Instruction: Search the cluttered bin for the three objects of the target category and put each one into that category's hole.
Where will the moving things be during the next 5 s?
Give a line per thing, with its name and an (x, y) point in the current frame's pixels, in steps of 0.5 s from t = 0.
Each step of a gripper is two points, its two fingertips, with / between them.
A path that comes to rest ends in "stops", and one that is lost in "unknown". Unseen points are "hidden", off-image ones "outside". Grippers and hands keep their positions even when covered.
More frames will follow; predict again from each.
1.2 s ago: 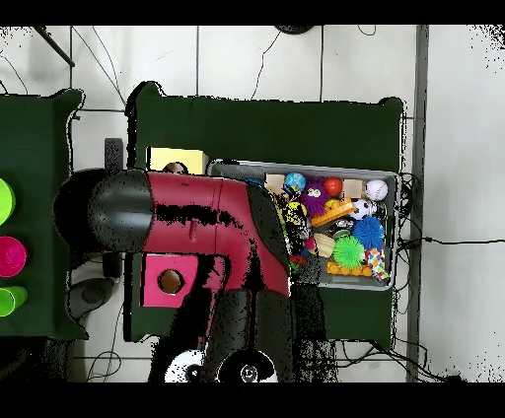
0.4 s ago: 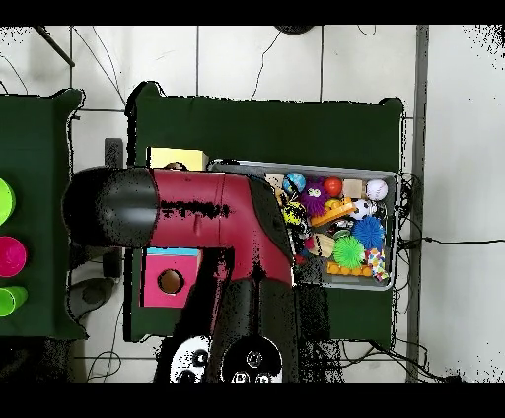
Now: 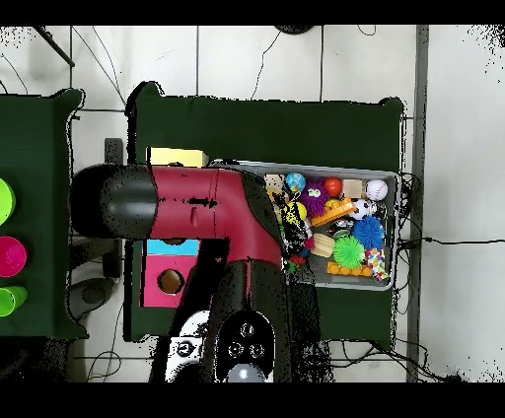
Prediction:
gripper: (187, 197)/(187, 197) (188, 189)/(188, 189) (192, 181)/(192, 181) (187, 183)/(187, 183) (182, 185)/(182, 185) (179, 186)/(179, 186) (175, 190)/(175, 190) stops

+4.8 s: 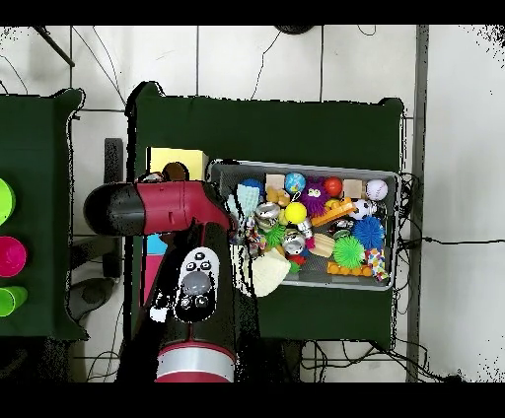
gripper: (177, 190)/(177, 190) (179, 194)/(179, 194) (185, 203)/(185, 203) (186, 205)/(186, 205) (185, 205)/(185, 205) (188, 203)/(188, 203) (193, 202)/(193, 202) (188, 218)/(188, 218) (186, 227)/(186, 227) (182, 230)/(182, 230) (173, 232)/(173, 232)

